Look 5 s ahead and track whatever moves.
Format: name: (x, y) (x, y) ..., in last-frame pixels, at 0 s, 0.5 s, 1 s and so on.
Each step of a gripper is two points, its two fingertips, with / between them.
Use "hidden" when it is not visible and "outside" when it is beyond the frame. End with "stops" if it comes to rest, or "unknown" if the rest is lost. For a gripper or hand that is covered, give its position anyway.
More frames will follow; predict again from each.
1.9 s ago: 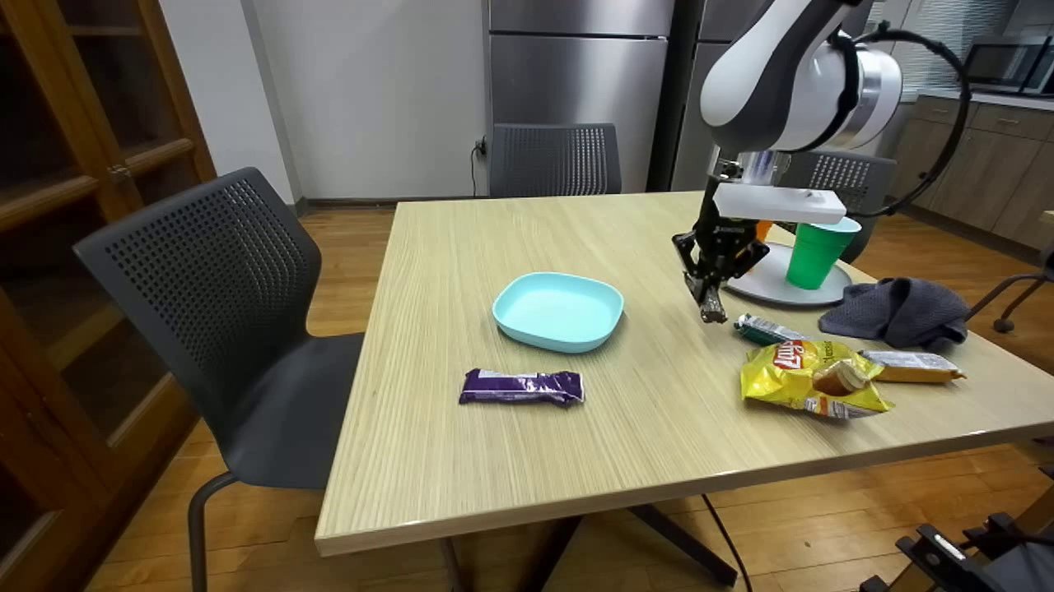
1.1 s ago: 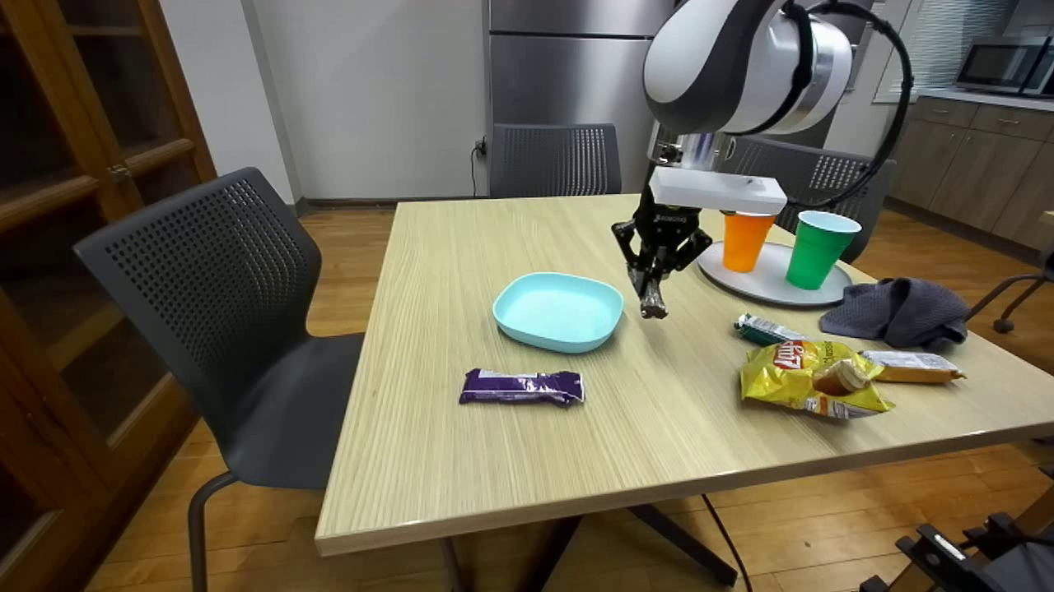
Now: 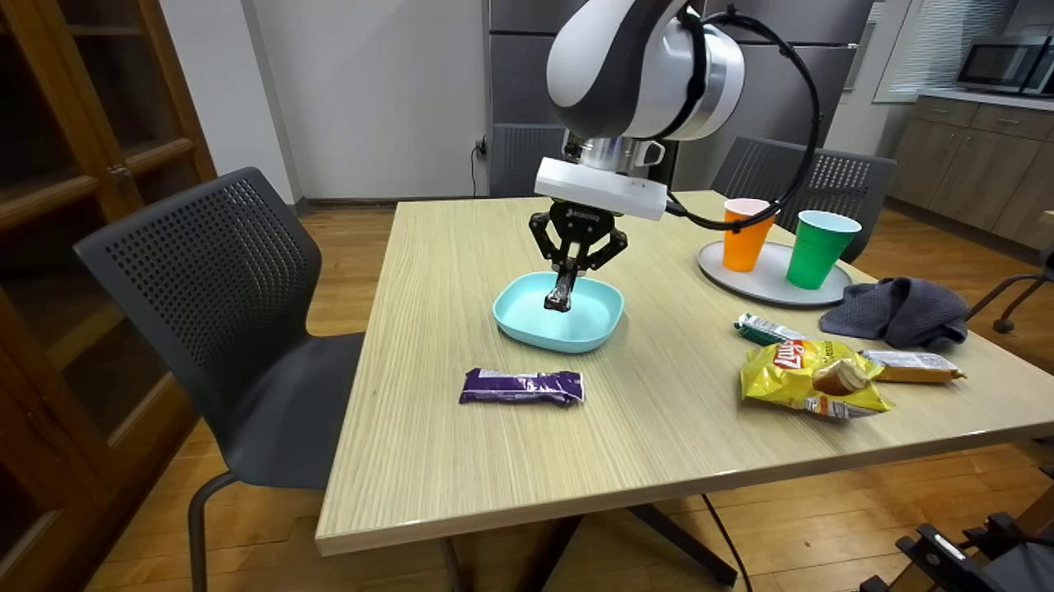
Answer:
black snack bar: (563, 286) (554, 288) (545, 307) stops
gripper: (568, 289)/(560, 287) (561, 292)/(550, 289) (581, 290)/(538, 281) (610, 283)/(551, 272) (670, 275)/(612, 273) (732, 270)/(681, 274) (776, 274)/(737, 283) (806, 287)/(771, 302) (803, 303)/(769, 321) (800, 319)/(768, 339) (799, 325)/(771, 345)

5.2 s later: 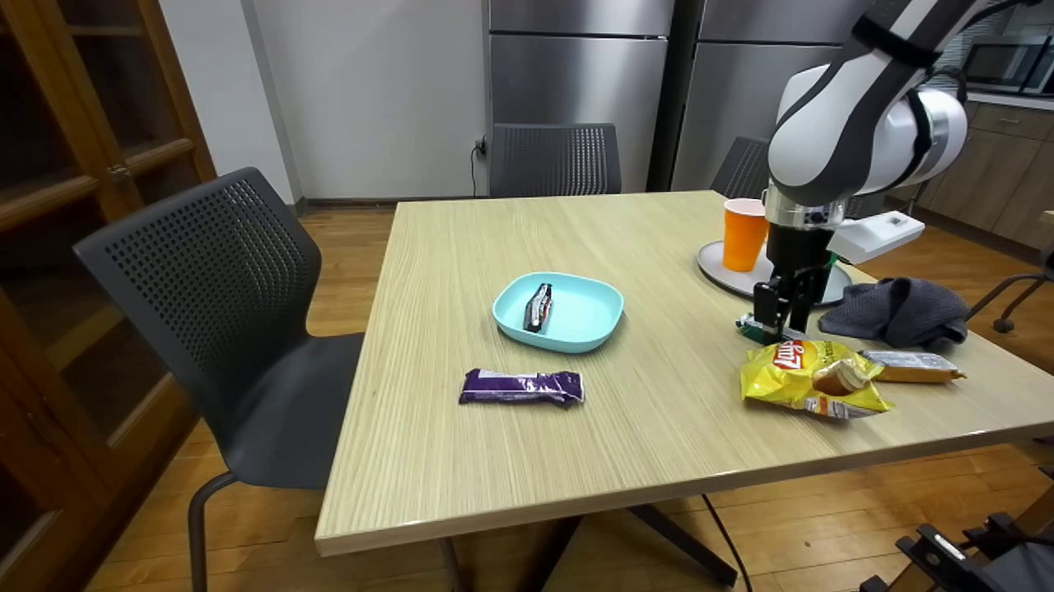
green and white snack bar: (772, 334) (773, 331) (758, 319) (728, 306) (693, 297) (655, 289) (609, 288) (576, 291) (563, 294) (563, 300) (563, 306)
gripper: (796, 332)/(774, 347) (788, 336)/(775, 344) (764, 320)/(750, 326) (734, 302)/(716, 305) (702, 296)/(680, 298) (661, 286)/(639, 286) (618, 287)/(594, 284) (584, 294)/(561, 290) (572, 298)/(549, 294) (566, 303)/(543, 298) (589, 299)/(535, 287)

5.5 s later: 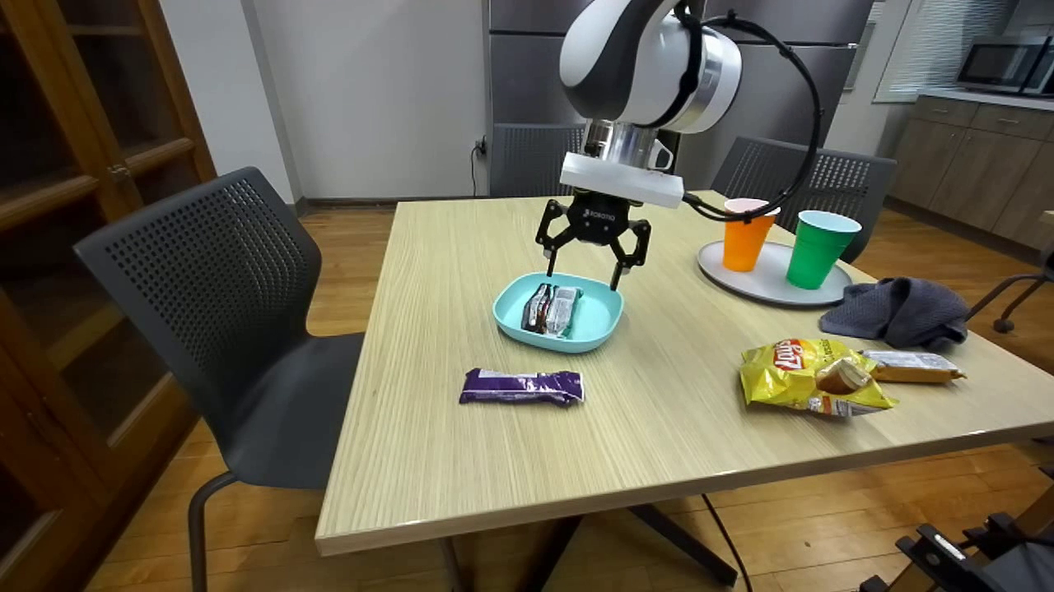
gripper: (610, 288)/(552, 277) (613, 289)/(555, 278) (613, 289)/(555, 278) (613, 290)/(555, 279) (610, 307)/(550, 300) (601, 318)/(541, 322) (578, 324)/(525, 339) (576, 335)/(540, 361) (567, 355)/(542, 391) (557, 378)/(539, 422) (545, 374)/(525, 417)

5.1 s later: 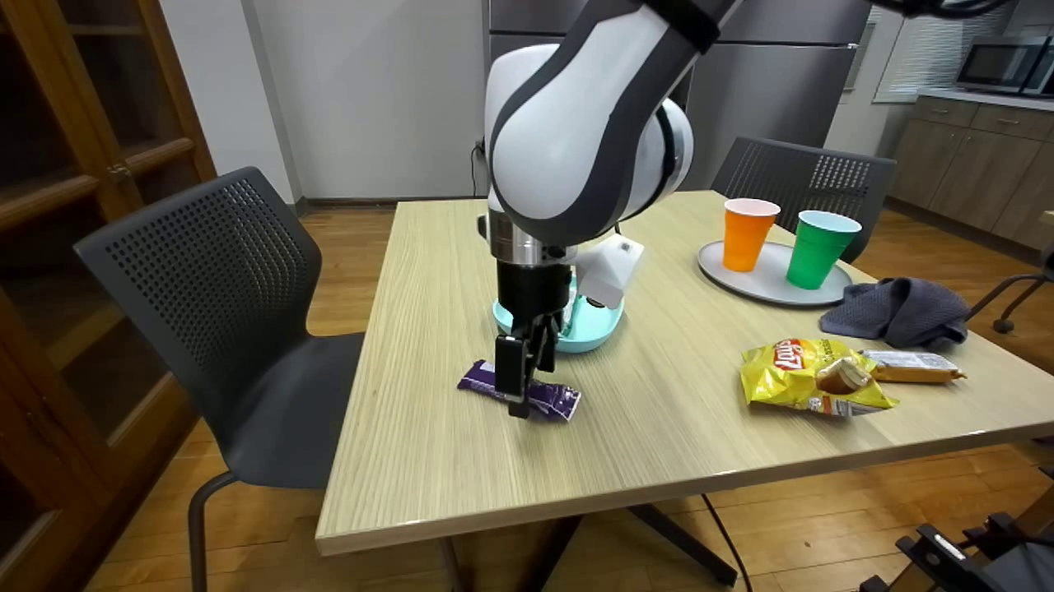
purple snack bar: (520, 391) (520, 391) (520, 391) (515, 384) (509, 375) (513, 349) (529, 305) (544, 264) (554, 284) (563, 297) (576, 303)
gripper: (543, 372)/(523, 415) (534, 368)/(512, 411) (528, 371)/(506, 413) (521, 391)/(511, 410) (511, 387)/(505, 395) (502, 347)/(493, 351) (517, 289)/(506, 289) (547, 267)/(536, 265) (567, 285)/(557, 281) (573, 301)/(561, 296) (589, 297)/(548, 281)

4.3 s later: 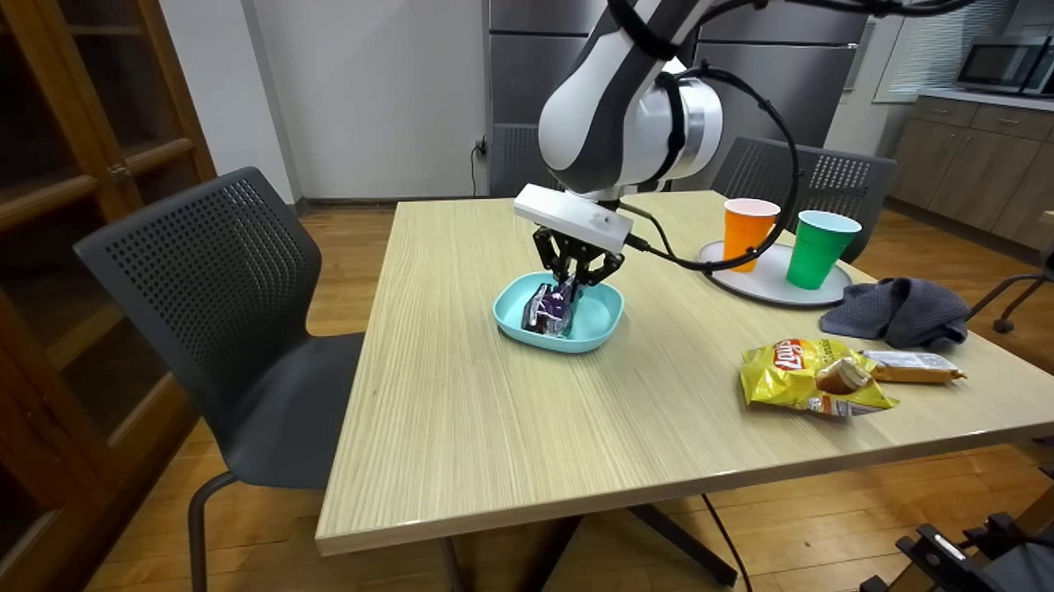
purple snack bar: (560, 298) (571, 297) (586, 314) stops
gripper: (571, 299)/(561, 296) (584, 301)/(553, 289) (595, 285)/(543, 264) (611, 265)/(558, 244) (647, 261)/(592, 240) (696, 262)/(639, 240) (748, 268)/(690, 244) (781, 278)/(722, 251) (779, 278)/(721, 252) (791, 278)/(732, 252) (833, 291)/(773, 263)

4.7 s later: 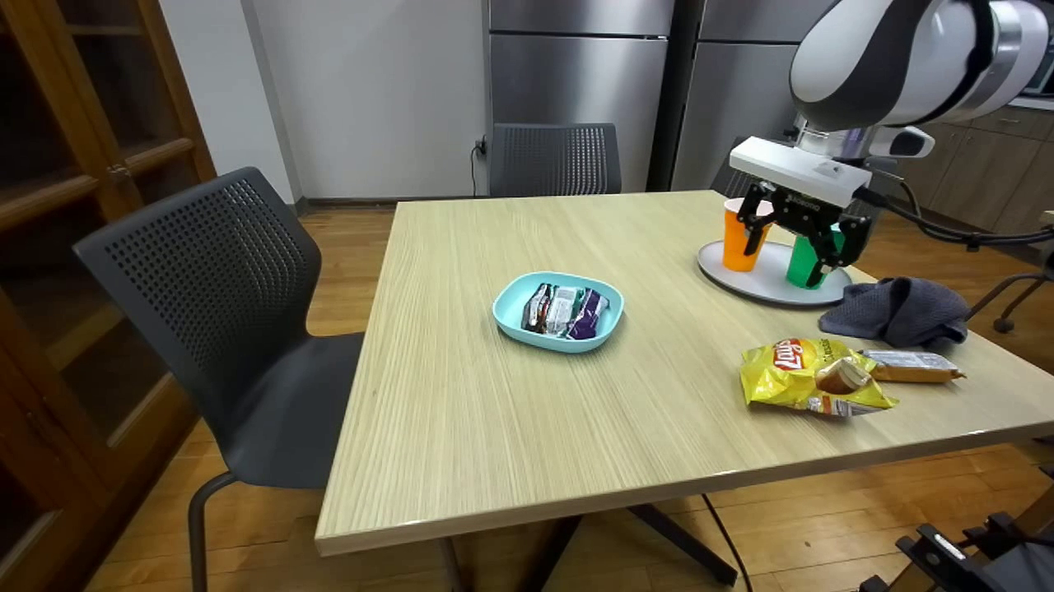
orange and white snack bar: (909, 367) (909, 367) (909, 367) (909, 367) (907, 365) (902, 361) (898, 357) (886, 348) (856, 320) (811, 294) (751, 275)
gripper: (811, 283)/(751, 256) (850, 297)/(793, 267) (886, 315)/(832, 282) (911, 339)/(859, 304) (916, 361)/(864, 324) (917, 381)/(865, 343) (895, 374)/(871, 355) (885, 365)/(862, 347) (868, 342)/(841, 326) (820, 312)/(793, 296) (760, 293)/(733, 278)

